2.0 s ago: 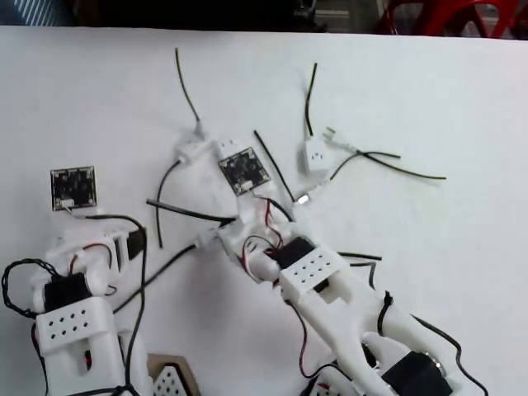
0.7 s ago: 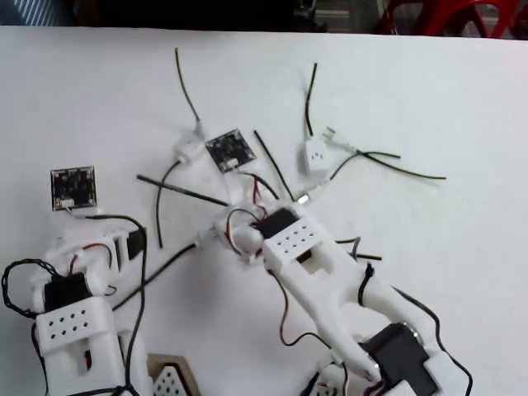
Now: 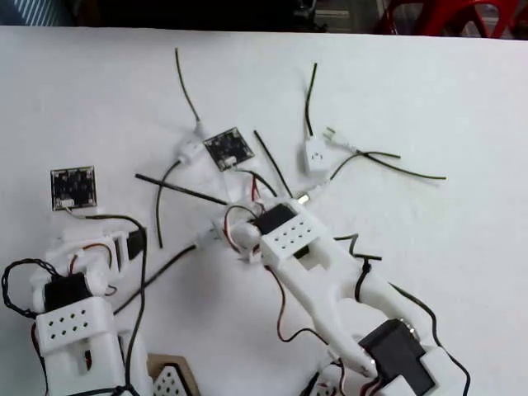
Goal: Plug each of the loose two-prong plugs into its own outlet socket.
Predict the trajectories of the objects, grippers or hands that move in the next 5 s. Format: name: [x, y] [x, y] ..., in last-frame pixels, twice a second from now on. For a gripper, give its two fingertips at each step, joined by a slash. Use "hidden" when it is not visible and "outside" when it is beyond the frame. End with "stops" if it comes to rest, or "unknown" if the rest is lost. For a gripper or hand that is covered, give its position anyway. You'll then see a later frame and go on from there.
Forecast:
white socket with plug inserted: [218, 234] [217, 235] [217, 236] [216, 236] [216, 235] [196, 192] [185, 178] stops
right gripper: [223, 230]/[235, 221] [221, 230]/[233, 220] [222, 231]/[234, 222] [217, 232]/[229, 222] [219, 233]/[232, 224] [198, 186]/[212, 176] [247, 179]/[264, 169] [293, 188]/[315, 180] [297, 188]/[326, 186] [304, 189]/[327, 186] [314, 190]/[328, 186]

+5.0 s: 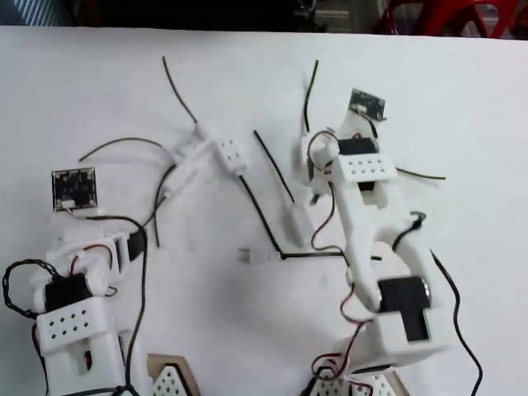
white two-prong plug with cord: [320, 190] [304, 182] [241, 220] [233, 219] [270, 196] [296, 183] [300, 183] [304, 183] [307, 183] stops
white outlet socket with cord: [231, 157] [231, 157] [231, 157] [231, 157] [231, 157] [229, 158] [225, 160] [221, 162] [213, 168] [202, 175] [216, 199]
white two-prong plug with cord: [260, 256] [260, 256] [260, 256] [260, 256] [260, 256] [256, 258] [249, 261] [243, 265] [227, 271] [206, 280] [206, 280]
left gripper: [136, 229]/[146, 237] [150, 215]/[166, 226] [167, 173]/[206, 194] [177, 176]/[226, 199] [182, 176]/[236, 206] [189, 170]/[237, 197] [199, 164]/[238, 183] [209, 159]/[239, 169] [208, 160]/[234, 171] [200, 166]/[224, 183] [210, 191]/[238, 215]
right gripper: [314, 190]/[328, 186] [295, 187]/[311, 182] [227, 224]/[244, 215] [219, 226]/[236, 215] [258, 195]/[274, 189] [285, 176]/[303, 174] [289, 174]/[309, 173] [294, 173]/[314, 172] [297, 171]/[319, 172] [300, 170]/[323, 172] [300, 173]/[323, 174]

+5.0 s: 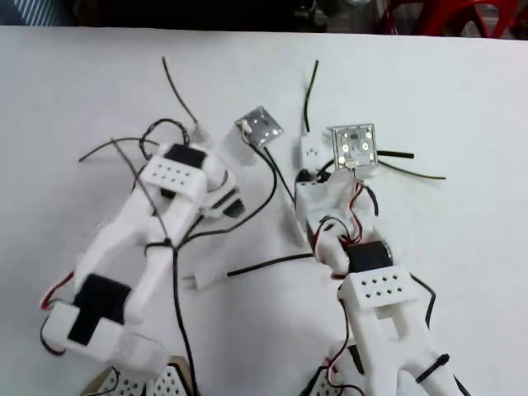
white two-prong plug with cord: [309, 183] [281, 185] [253, 186] [224, 187] [222, 187] [221, 188] [225, 188] [217, 172] stops
white outlet socket with cord: [216, 199] [217, 199] [218, 200] [219, 200] [219, 200] [219, 200] [221, 199] [211, 185] stops
left gripper: [210, 191]/[238, 215] [190, 197]/[213, 214] [170, 202]/[187, 214] [151, 208]/[161, 214] [151, 208]/[161, 214] [151, 208]/[161, 214] [151, 208]/[161, 214] [152, 209]/[162, 215] [149, 210]/[159, 216] stops
right gripper: [300, 173]/[323, 174] [273, 178]/[293, 176] [246, 184]/[263, 178] [219, 189]/[233, 180] [217, 188]/[231, 179] [216, 188]/[230, 179] [220, 190]/[234, 180] [207, 175]/[229, 163] [229, 199]/[252, 186] [259, 234]/[284, 221] [270, 250]/[295, 237]

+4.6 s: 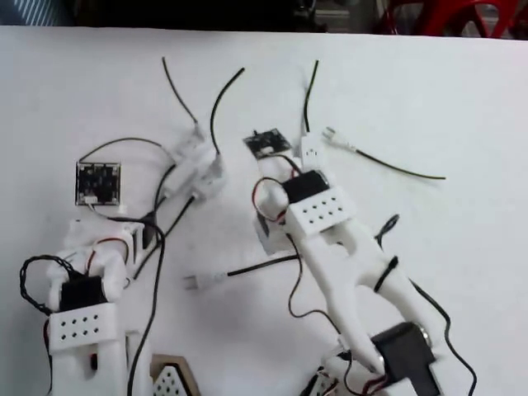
white two-prong plug with cord: [206, 280] [206, 280] [206, 280] [208, 279] [211, 276] [235, 273] [293, 261] [329, 236] stops
right gripper: [266, 241]/[290, 228] [271, 252]/[296, 240] [277, 261]/[303, 250] [283, 252]/[310, 246] [295, 248]/[314, 245] [321, 239]/[332, 236] [352, 210]/[363, 206] [365, 189]/[379, 183] [354, 198]/[375, 193] [330, 223]/[355, 217] [317, 224]/[345, 222]

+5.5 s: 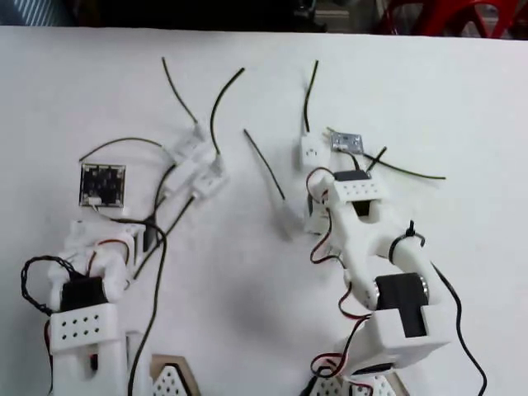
white two-prong plug with cord: [334, 240] [337, 241] [338, 242] [338, 242] [337, 240] [337, 241] [337, 241] [335, 237] [316, 217] [253, 218] [240, 212]
white outlet socket with cord: [294, 220] [283, 226] [283, 226] [283, 226] [283, 226] [283, 226] [283, 226] [283, 226] [283, 226] hidden [283, 226]
left gripper: [146, 212]/[156, 218] [146, 212]/[156, 218] [146, 212]/[156, 218] [146, 212]/[156, 218] [146, 212]/[156, 218] [146, 212]/[156, 218] [146, 212]/[156, 218] [146, 212]/[156, 218] [151, 204]/[162, 210] [173, 174]/[192, 182] [183, 175]/[220, 199]
right gripper: [312, 226]/[345, 229] [315, 241]/[344, 236] [321, 240]/[347, 236] [325, 239]/[349, 238] [325, 240]/[345, 240] [326, 240]/[346, 241] [326, 240]/[346, 241] [325, 235]/[345, 236] [307, 218]/[324, 215] [243, 220]/[259, 212] [229, 217]/[245, 208]

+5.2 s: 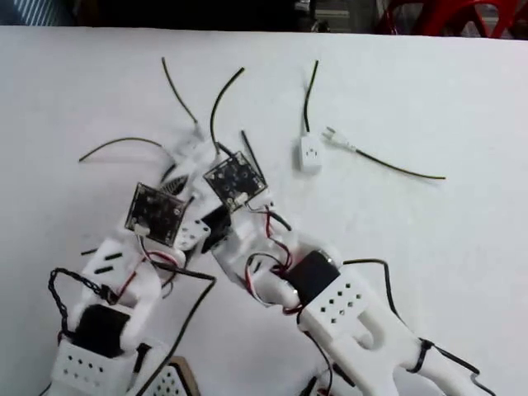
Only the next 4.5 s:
white two-prong plug with cord: [235, 210] [291, 185] [337, 164] [344, 164] [347, 163] [354, 162] stops
white outlet socket with cord: [283, 226] [283, 226] [283, 226] [280, 225] [273, 226] [261, 230] [253, 234] [254, 230] [237, 225] [229, 209]
white outlet socket with cord: [310, 152] [310, 152] [310, 152] [310, 152] [315, 154] [321, 158] stops
left gripper: [186, 176]/[231, 205] [205, 180]/[249, 211] [225, 187]/[269, 219] [254, 205]/[297, 234] [263, 217]/[291, 240] [254, 227]/[273, 247] [245, 240]/[265, 265] [240, 242]/[263, 275] [221, 224]/[241, 252] [218, 205]/[237, 225]
right gripper: [223, 216]/[239, 206] [281, 185]/[297, 179] [330, 160]/[345, 156] [337, 158]/[353, 154] [341, 157]/[357, 153] [347, 155]/[363, 152] stops

